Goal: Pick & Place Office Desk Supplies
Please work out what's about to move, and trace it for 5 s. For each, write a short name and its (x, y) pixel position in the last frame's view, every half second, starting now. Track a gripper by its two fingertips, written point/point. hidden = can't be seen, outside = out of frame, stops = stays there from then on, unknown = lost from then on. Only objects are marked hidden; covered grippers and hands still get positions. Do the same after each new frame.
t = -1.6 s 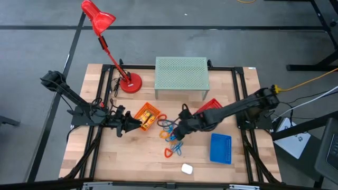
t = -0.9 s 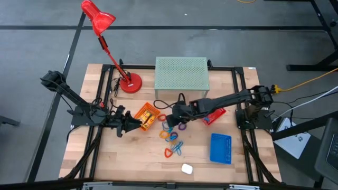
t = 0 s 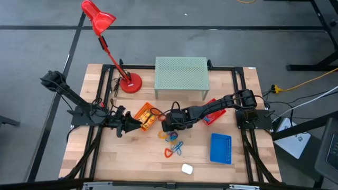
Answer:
robot's left gripper: (142, 124)/(141, 127) (142, 124)/(141, 127) (142, 123)/(141, 126) (142, 123)/(141, 126) (142, 123)/(141, 126) (142, 123)/(141, 126) (142, 124)/(141, 126) (143, 122)/(142, 125) (150, 113)/(150, 117) (157, 113)/(157, 118) (167, 118)/(165, 123)
robot's right gripper: (169, 128)/(173, 127) (171, 127)/(171, 127) (177, 124)/(177, 124) (209, 110)/(209, 109) (208, 113)/(208, 113) (208, 113)/(210, 114) (205, 113)/(212, 114) (208, 106)/(216, 106) (209, 91)/(217, 92) stops

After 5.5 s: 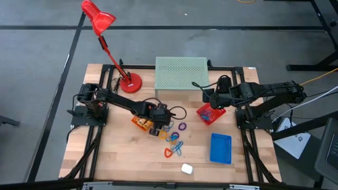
grey hair tie: (166, 126) (166, 126) (167, 126) (172, 123) (176, 120) (189, 114) (200, 110) (207, 111) (209, 113) stops
robot's left gripper: (166, 120)/(165, 124) (166, 120)/(165, 124) (166, 121)/(166, 122) (171, 118)/(171, 118) (179, 113)/(179, 113) (193, 106)/(193, 106) (200, 99)/(200, 99) (211, 103)/(211, 103) (211, 105)/(211, 106) (213, 108)/(212, 112) (212, 104)/(212, 110)
robot's right gripper: (208, 91)/(216, 90) (208, 91)/(216, 90) (208, 91)/(216, 90) (208, 89)/(216, 89) (209, 82)/(217, 82) (217, 72)/(224, 71) (220, 72)/(226, 70) (218, 74)/(224, 72) stops

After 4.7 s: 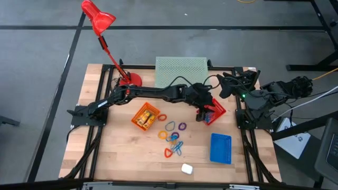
blue hair tie: (170, 126) (170, 126) (170, 126) (170, 126) (170, 126) hidden hidden hidden hidden (188, 119) (196, 115)
robot's left gripper: (216, 107)/(215, 112) (198, 108)/(197, 113) (184, 110)/(183, 117) (157, 109)/(158, 113) (164, 118)/(164, 123) (173, 129)/(171, 134) (172, 126)/(170, 130) (172, 130)/(171, 134) (172, 131)/(172, 131) (186, 125)/(186, 125) (196, 115)/(196, 115)
robot's right gripper: (218, 75)/(224, 73) (217, 77)/(223, 75) (217, 78)/(223, 75) (212, 81)/(218, 79) (211, 82)/(217, 79) (211, 83)/(217, 80) (211, 83)/(217, 80) (210, 84)/(216, 81) (210, 84)/(217, 80) (215, 79)/(220, 77) (206, 94)/(211, 87)

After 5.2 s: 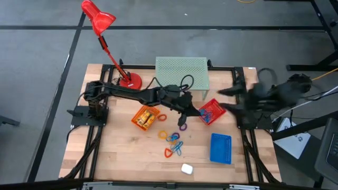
blue hair tie: (202, 112) (214, 113) (210, 113) (210, 113) (210, 113) (209, 113) (209, 113) (209, 113) (209, 113) hidden hidden
robot's left gripper: (201, 114)/(201, 114) (213, 113)/(213, 113) (210, 112)/(210, 112) (210, 112)/(210, 115) (210, 109)/(211, 114) (210, 106)/(211, 111) (215, 94)/(215, 101) (205, 94)/(203, 101) (173, 94)/(172, 103) (148, 110)/(147, 119) (156, 121)/(156, 126)
robot's right gripper: (220, 101)/(218, 90) (241, 98)/(238, 87) (246, 98)/(242, 88) (248, 100)/(242, 90) (248, 100)/(242, 90) (247, 100)/(242, 90) (247, 101)/(242, 90) (247, 113)/(241, 100) (213, 113)/(209, 102) (194, 104)/(193, 96) (178, 117)/(181, 112)

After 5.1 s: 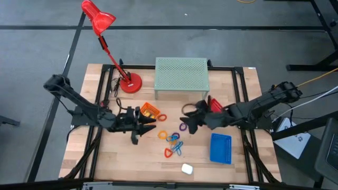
blue hair tie: (178, 146) (178, 146) (178, 146) (178, 146) (178, 146) (178, 146) (178, 146) (177, 143) (176, 138) (188, 128) (206, 116)
robot's left gripper: (156, 119)/(156, 124) (154, 116)/(156, 119) (155, 118)/(156, 122) (156, 122)/(156, 126) (148, 118)/(149, 122) (142, 119)/(142, 123) (142, 120)/(142, 124) stops
robot's right gripper: (181, 119)/(185, 115) (185, 138)/(189, 131) (181, 145)/(184, 138) (180, 144)/(183, 139) (180, 146)/(184, 140) (180, 145)/(184, 140) (183, 142)/(183, 141) (185, 141)/(185, 141) (186, 127)/(186, 127) (202, 103)/(202, 103) (212, 109)/(212, 109)

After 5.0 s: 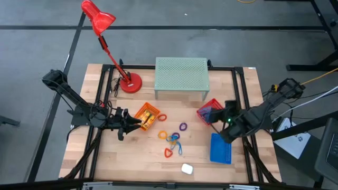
robot's right gripper: (212, 109)/(212, 109) (216, 111)/(216, 111) (216, 112)/(220, 112) (204, 107)/(209, 106) (177, 134)/(182, 132) (175, 148)/(180, 146) (178, 146)/(183, 145) (179, 146)/(184, 144) (179, 147)/(184, 145) (181, 145)/(185, 144) (182, 143)/(182, 143)

